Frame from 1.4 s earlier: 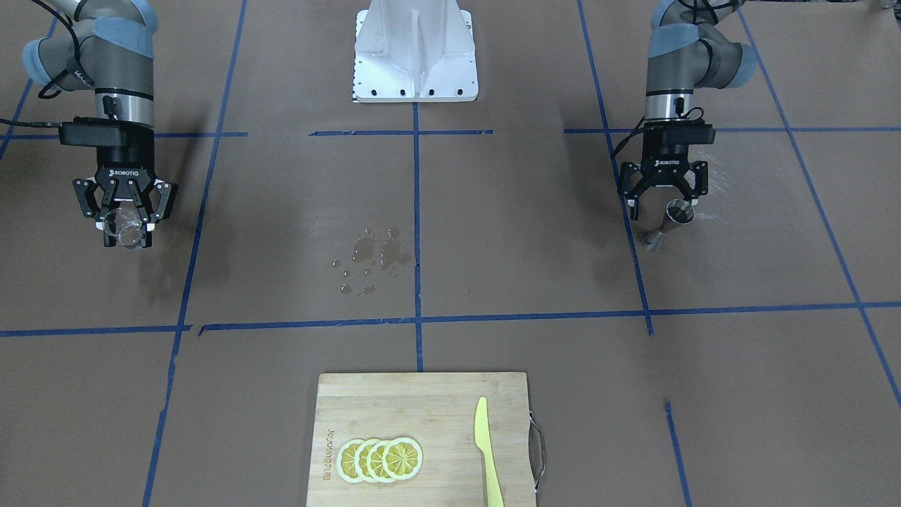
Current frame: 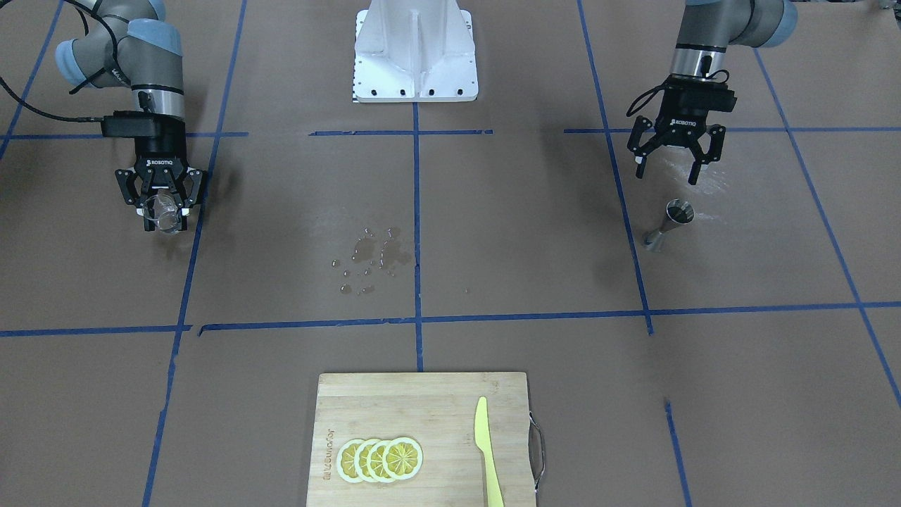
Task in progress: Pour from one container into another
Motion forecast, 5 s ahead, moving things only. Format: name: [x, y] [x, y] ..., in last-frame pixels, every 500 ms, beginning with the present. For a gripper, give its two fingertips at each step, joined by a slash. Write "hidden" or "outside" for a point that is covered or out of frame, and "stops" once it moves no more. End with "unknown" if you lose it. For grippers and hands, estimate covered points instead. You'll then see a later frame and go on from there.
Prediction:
robot's left gripper: [689, 185]/[640, 179] [691, 185]/[642, 179] [693, 186]/[643, 180] [693, 186]/[644, 180] [692, 186]/[642, 179] [689, 185]/[641, 177] [683, 180]/[635, 169] [675, 162]/[629, 148] [681, 128]/[634, 116] [681, 102]/[633, 89] [753, 124]/[695, 111]
robot's right gripper: [181, 233]/[152, 233] [183, 233]/[156, 233] [189, 231]/[153, 231] [198, 225]/[146, 226] [189, 223]/[138, 224] [189, 209]/[139, 213] [188, 180]/[138, 187] [185, 142]/[137, 152] [176, 86]/[131, 99] [133, 50]/[89, 65] [71, 74]/[18, 87]

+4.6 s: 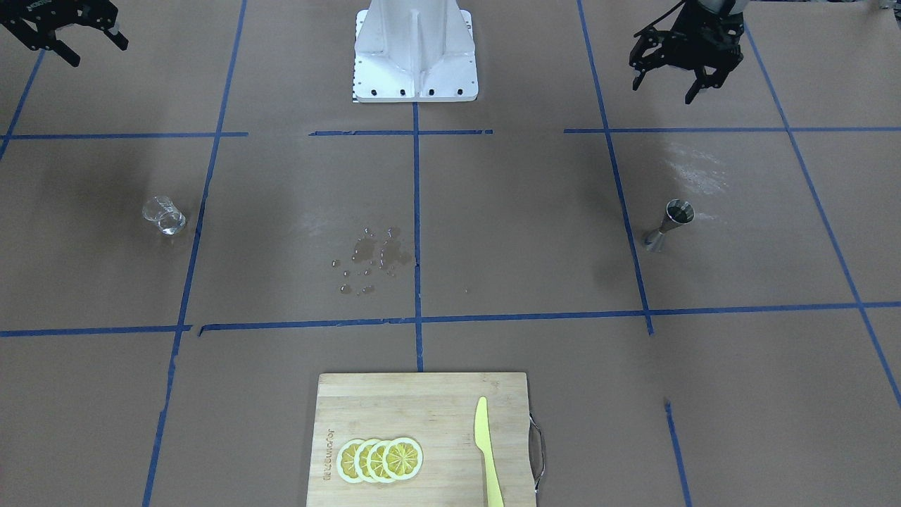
robot's left gripper: [685, 102]/[637, 89] [767, 130]/[707, 117] [898, 183]/[818, 172] outside outside outside stops
robot's right gripper: [126, 49]/[81, 64] [62, 80]/[6, 93] outside outside outside outside outside outside outside stops

